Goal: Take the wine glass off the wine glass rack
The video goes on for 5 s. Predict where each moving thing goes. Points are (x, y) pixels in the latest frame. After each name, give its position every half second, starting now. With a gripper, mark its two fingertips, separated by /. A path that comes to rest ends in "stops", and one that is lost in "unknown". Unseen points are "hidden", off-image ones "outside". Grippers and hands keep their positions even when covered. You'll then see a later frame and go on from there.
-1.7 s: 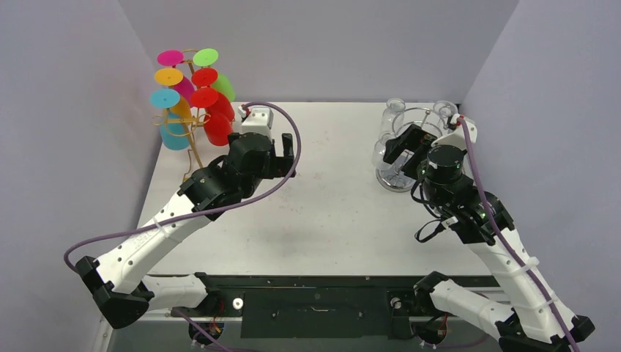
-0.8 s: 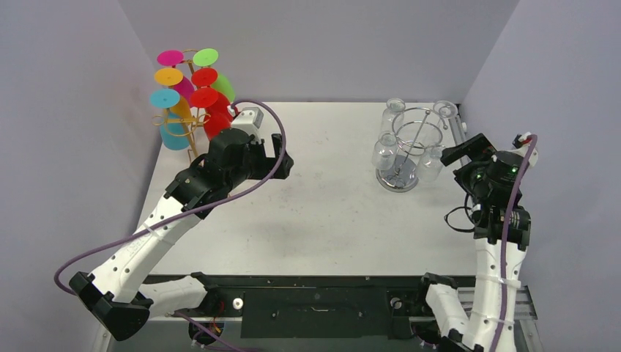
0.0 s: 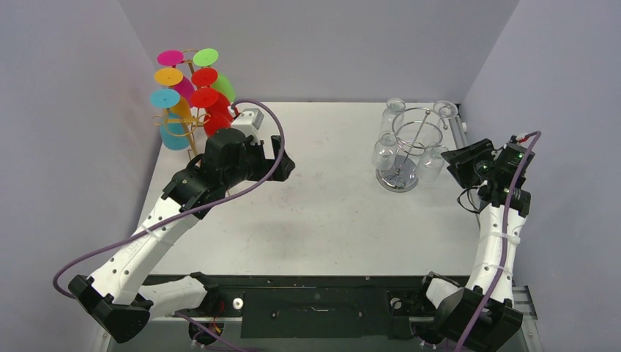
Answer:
short clear wine glass: (430, 163) (430, 163) (430, 163) (430, 163) (430, 164) (430, 165) (432, 167) (436, 167) (439, 168) (444, 171) (444, 181)
robot's right gripper: (444, 154)/(448, 163) (445, 149)/(448, 156) (444, 146)/(446, 152) (441, 150)/(442, 154) (440, 151)/(441, 152) (441, 153)/(442, 155) (443, 155)/(444, 158) (444, 155)/(444, 156) (445, 154)/(446, 155) (452, 155)/(452, 155) (453, 161)/(453, 161)

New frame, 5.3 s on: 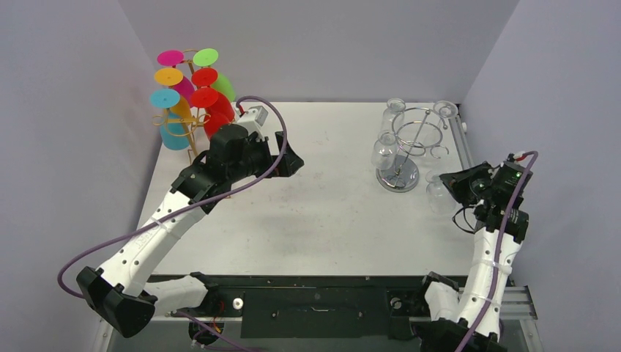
short clear wine glass: (439, 193) (390, 185) (347, 139) (330, 113) (322, 102) (320, 101) (318, 100) (314, 117) (310, 135) stops
robot's left gripper: (277, 162)/(302, 162) (283, 165)/(307, 163) (293, 153)/(309, 145) (305, 122)/(308, 115) (310, 112)/(307, 108) (309, 107)/(306, 108) (312, 106)/(311, 106) (313, 118)/(313, 118) (314, 128)/(315, 128) (318, 156)/(318, 156) (315, 145)/(316, 145)
robot's right gripper: (442, 176)/(442, 176) (394, 173)/(394, 173) (359, 125)/(359, 126) (347, 90)/(347, 90) (347, 82)/(347, 82) (346, 81)/(346, 81) (349, 87)/(349, 87) (369, 103)/(369, 121) (407, 118)/(419, 136) (416, 129)/(432, 147) (420, 141)/(438, 158)

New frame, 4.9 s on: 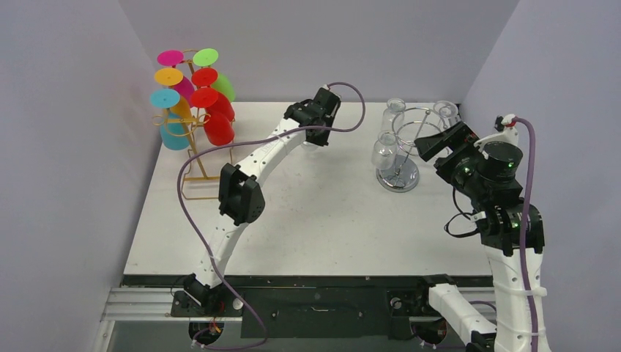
robot's left gripper: (318, 143)/(319, 143) (309, 147)/(311, 148) (304, 140)/(313, 143) (296, 121)/(319, 128) (301, 114)/(330, 120) (307, 159)/(335, 167) (289, 164)/(317, 174) stops
robot's right gripper: (419, 140)/(436, 157) (422, 150)/(439, 167) (419, 152)/(435, 169) (421, 146)/(434, 163) (453, 133)/(461, 151) (460, 116)/(464, 131) (469, 94)/(473, 106) (450, 102)/(454, 110) stops

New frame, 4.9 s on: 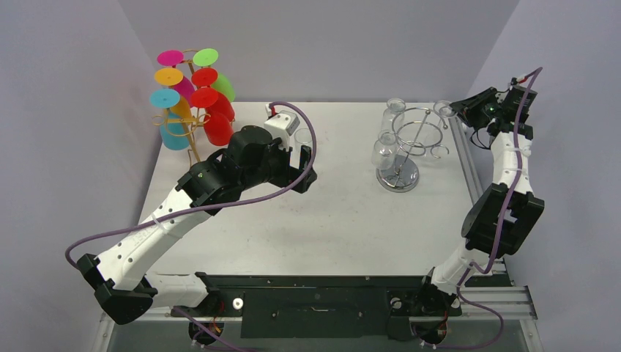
tall clear champagne flute: (440, 136) (443, 137) (444, 137) (452, 131) (466, 130) (476, 138) (458, 161) (416, 155) (362, 127) (340, 110) (326, 99)
robot's left gripper: (288, 165)/(315, 175) (288, 165)/(316, 176) (288, 165)/(316, 176) (289, 165)/(317, 176) (289, 166)/(317, 176) (295, 164)/(322, 172) (300, 163)/(324, 165) (310, 155)/(330, 152) (311, 146)/(324, 138) (307, 133)/(314, 122) (308, 123)/(309, 114)
robot's right gripper: (453, 104)/(453, 106) (456, 103)/(456, 103) (460, 103)/(460, 103) (469, 97)/(469, 97) (480, 96)/(480, 96) (498, 103)/(498, 103) (478, 128)/(478, 128) (434, 122)/(434, 122) (384, 89)/(384, 89) (370, 66)/(370, 66) (359, 61)/(359, 61)

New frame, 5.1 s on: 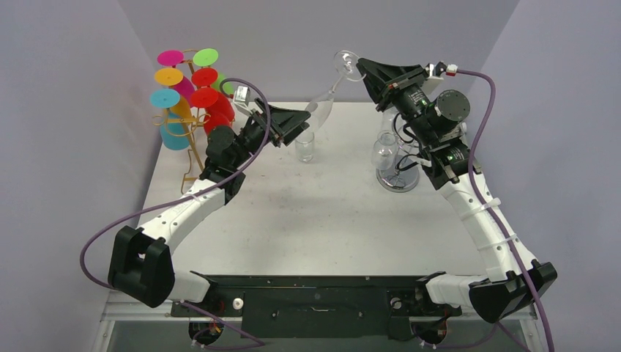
tall clear champagne flute: (325, 99) (325, 93) (322, 92) (321, 98) (299, 111) (285, 138) (282, 147) stops
robot's left gripper: (308, 122)/(308, 113) (306, 114)/(304, 109) (298, 100)/(295, 98) (298, 103)/(298, 103) (288, 111)/(288, 111) (281, 143)/(282, 144) (283, 151)/(284, 151) (287, 143)/(288, 143) (281, 142)/(287, 144) (276, 136)/(291, 140) (274, 127)/(291, 131)
robot's right gripper: (359, 60)/(359, 60) (370, 53)/(370, 53) (377, 64)/(377, 64) (375, 76)/(375, 76) (396, 70)/(395, 88) (417, 70)/(431, 88) (434, 83)/(451, 101) (442, 91)/(458, 110) (440, 96)/(456, 114) (439, 99)/(455, 118) (438, 102)/(455, 120)

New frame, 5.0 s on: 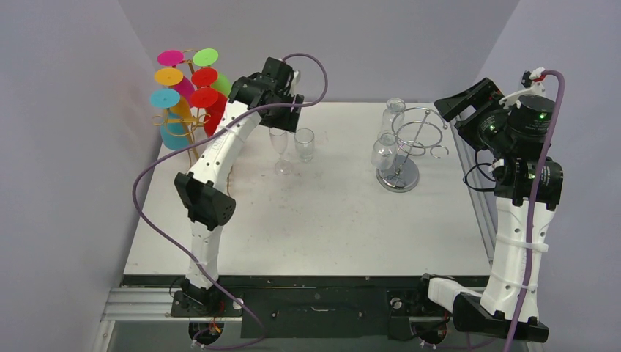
robot's left gripper: (274, 127)/(291, 131) (276, 114)/(299, 116) (335, 131)/(351, 124) (367, 143)/(375, 134) (377, 150)/(382, 143) (384, 142)/(387, 139) (386, 142)/(386, 141) stops
robot's right gripper: (438, 102)/(455, 120) (439, 105)/(457, 123) (443, 111)/(461, 128) (445, 117)/(463, 135) (450, 116)/(468, 135) (450, 118)/(469, 137) (451, 118)/(469, 137) (451, 118)/(470, 137) (452, 119)/(471, 138) (450, 122)/(469, 141) (449, 124)/(468, 142)

